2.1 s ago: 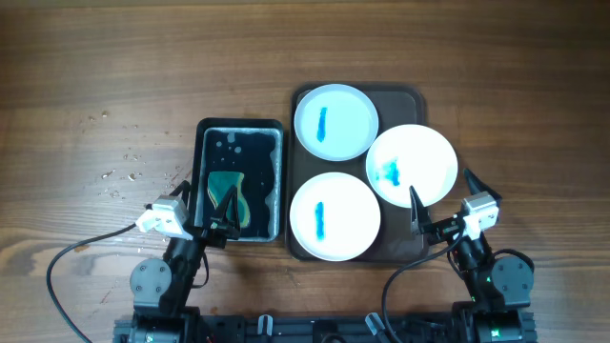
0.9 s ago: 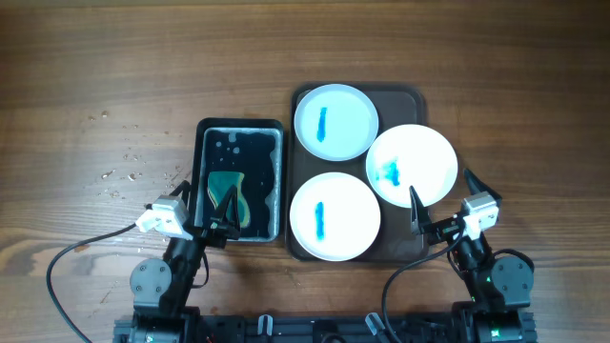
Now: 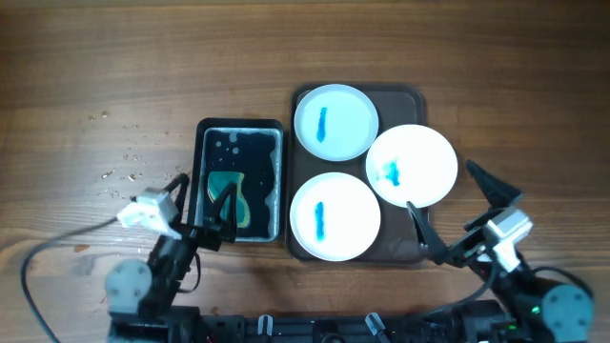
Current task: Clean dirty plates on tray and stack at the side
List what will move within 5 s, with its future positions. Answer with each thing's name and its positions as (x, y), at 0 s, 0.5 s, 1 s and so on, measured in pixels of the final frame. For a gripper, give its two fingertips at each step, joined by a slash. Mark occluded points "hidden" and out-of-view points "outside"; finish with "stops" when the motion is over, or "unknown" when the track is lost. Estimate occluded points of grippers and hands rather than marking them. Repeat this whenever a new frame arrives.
green and yellow sponge: (229, 199) (229, 199) (231, 197) (234, 195) (237, 193) (239, 195) (236, 196) (240, 203) (236, 188) (246, 168) (278, 177)
robot's left gripper: (188, 175)/(232, 183) (194, 149)/(238, 142) (197, 193)/(227, 177) (225, 212)/(236, 206) (226, 188)/(241, 182) (230, 177)/(230, 177) (215, 180)/(244, 169) (235, 206)/(244, 203) (239, 184)/(239, 184) (240, 171)/(241, 171) (305, 181)/(305, 181)
robot's right gripper: (411, 201)/(466, 162) (393, 130)/(433, 109) (375, 171)/(415, 169) (359, 182)/(404, 177) (360, 181)/(405, 177) (360, 180)/(405, 178) (367, 183)/(397, 180) (373, 188)/(394, 188) (376, 217)/(388, 217) (372, 219)/(378, 220) (375, 217)/(375, 217)

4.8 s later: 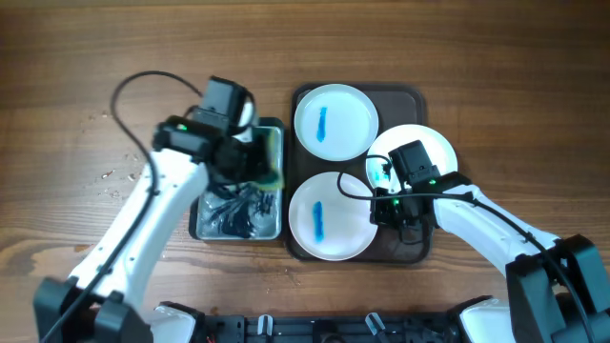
green and yellow sponge: (264, 165) (299, 195) (311, 207) (333, 209) (316, 208) (328, 191) (360, 198) (356, 190) (351, 183) (349, 181) (346, 197)
white plate with blue streak: (334, 216) (334, 216) (334, 216) (336, 211) (335, 204) (342, 194) stops
white plate with blue blotch: (412, 165) (412, 165) (412, 165) (413, 164) (415, 162) (423, 156) stops
pale blue plate with blue streak: (335, 122) (335, 122) (335, 122) (335, 122) (337, 119) (343, 109) stops
robot's left gripper: (266, 168)/(266, 168) (327, 211)/(328, 211) (309, 214)/(309, 214) (340, 229)/(340, 229) (305, 219)/(305, 219) (331, 200)/(331, 200) (369, 215)/(369, 215) (318, 216)/(318, 215) (315, 193)/(315, 193) (359, 193)/(359, 193) (348, 212)/(348, 212)

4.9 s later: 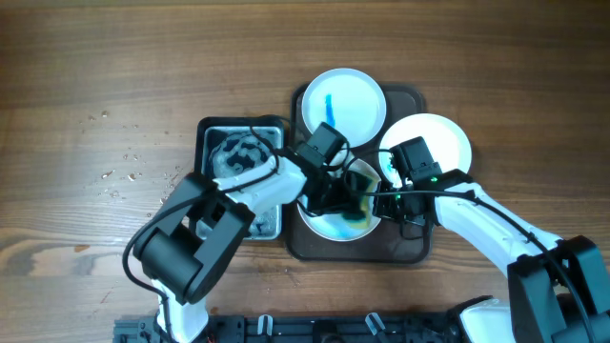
green and yellow sponge: (356, 198) (310, 194) (320, 172) (244, 155) (236, 192) (234, 190) stops
white plate with blue streak: (339, 198) (338, 197) (339, 193) (335, 200) (347, 184) (307, 158) (268, 131) (256, 127) stops
robot's left gripper: (357, 211)/(358, 211) (302, 201)/(302, 201) (319, 179)/(319, 179) (240, 159)/(240, 159) (220, 185)/(242, 176) (155, 167)/(192, 138) (141, 181)/(180, 148) stops
robot's right gripper: (381, 211)/(381, 211) (379, 211)/(379, 211) (379, 211)/(379, 211) (377, 205)/(377, 205) (394, 182)/(394, 182) (347, 141)/(348, 141) (289, 115)/(290, 115) (285, 119)/(285, 119) (280, 121)/(281, 121) stops

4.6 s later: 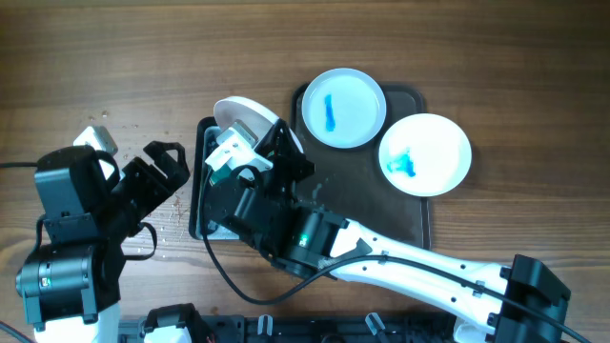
white plate with blue streak: (258, 131) (258, 128) (258, 126) (285, 113) (329, 94) (396, 101) (499, 147) (500, 160) (475, 164) stops
white plate with blue blotch: (425, 154) (425, 154) (425, 154) (425, 154) (425, 154) (425, 154) (425, 154) (419, 159) (411, 165) (411, 165) (405, 169)
robot's right gripper: (280, 121)/(281, 121) (280, 121)/(280, 121) (281, 120)/(281, 120) (276, 110)/(276, 110) (328, 109)/(328, 108) (519, 107)/(519, 107) (570, 172)/(571, 172) (508, 190)/(515, 195) (477, 150)/(498, 161) (445, 172)/(452, 176) (448, 180)/(449, 181)

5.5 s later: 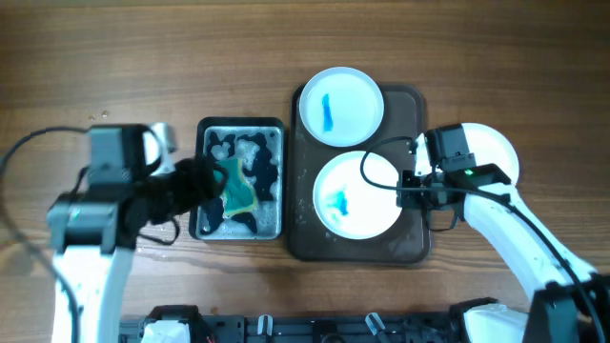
green and yellow sponge: (232, 187) (237, 192) (237, 193) (238, 194) (239, 198) (236, 206) (262, 179) (303, 170) (336, 187) (337, 178) (358, 179)
white plate with blue blotch: (357, 194) (359, 195) (359, 195) (359, 195) (359, 195) (359, 195) (359, 195) (357, 191) (355, 188) (353, 183) (353, 182)
robot's left gripper: (190, 190)/(224, 174) (226, 196)/(250, 185) (242, 205)/(243, 204) (224, 187)/(235, 183) (216, 192)/(241, 182) (235, 196)/(235, 196) (230, 147)/(231, 147) (312, 166)/(312, 166) (352, 190)/(352, 191) (315, 178)/(315, 178) (381, 185)/(381, 185)
robot's right gripper: (401, 193)/(401, 193) (402, 172)/(422, 173) (403, 174)/(423, 175) (403, 175)/(424, 175) (403, 175)/(423, 176) (404, 177)/(421, 178) (396, 190)/(410, 192) (397, 193)/(398, 193) (394, 191)/(394, 191) stops

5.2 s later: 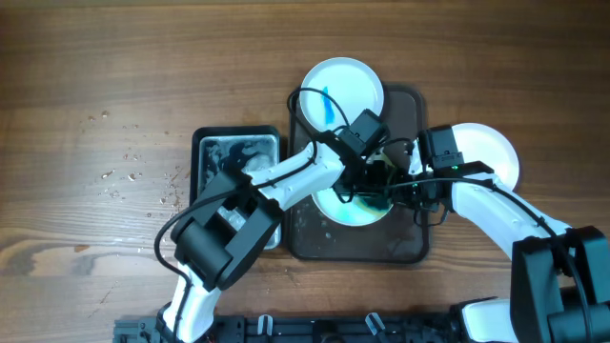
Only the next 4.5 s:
green and yellow sponge: (376, 186) (323, 179) (373, 184) (336, 189) (299, 192) (262, 196) (231, 200) (230, 201) stops
white plate with blue blotch: (354, 184) (350, 186) (354, 182) (353, 184) (353, 183) (353, 181) (346, 179) (309, 172) (272, 165) (242, 161)
robot's left gripper: (382, 194)/(382, 194) (315, 179)/(315, 179) (378, 190)/(378, 190) (337, 193)/(338, 193) (315, 182)/(315, 182) (232, 167)/(232, 167) (198, 169)/(240, 147) (148, 163)/(187, 130) stops
robot's right gripper: (393, 196)/(393, 196) (390, 196)/(391, 196) (393, 196)/(393, 197) (391, 196)/(392, 196) (391, 196)/(391, 196) (392, 198)/(393, 198) (383, 167)/(383, 167) (297, 144)/(297, 144) (271, 147)/(272, 147) (261, 150)/(261, 150)

